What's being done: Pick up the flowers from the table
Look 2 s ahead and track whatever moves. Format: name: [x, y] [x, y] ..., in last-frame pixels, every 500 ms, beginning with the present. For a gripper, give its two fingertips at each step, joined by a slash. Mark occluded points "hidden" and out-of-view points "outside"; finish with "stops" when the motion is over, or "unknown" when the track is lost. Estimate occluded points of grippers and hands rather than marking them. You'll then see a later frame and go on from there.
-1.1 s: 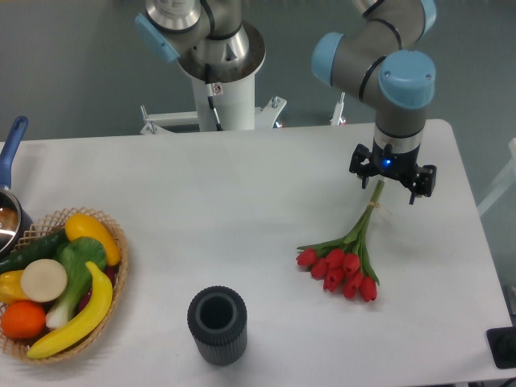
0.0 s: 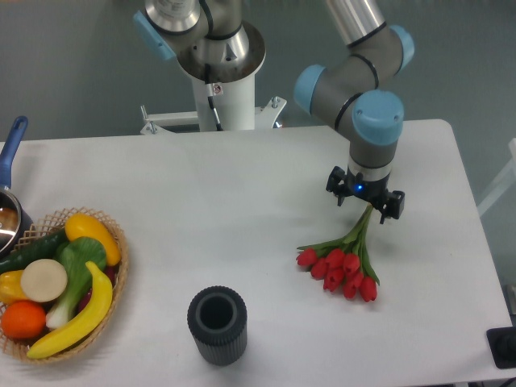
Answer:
robot gripper: [339, 206]/[382, 223] [335, 211]/[376, 231] [337, 224]/[366, 238] [350, 221]/[369, 230] [360, 219]/[371, 223]

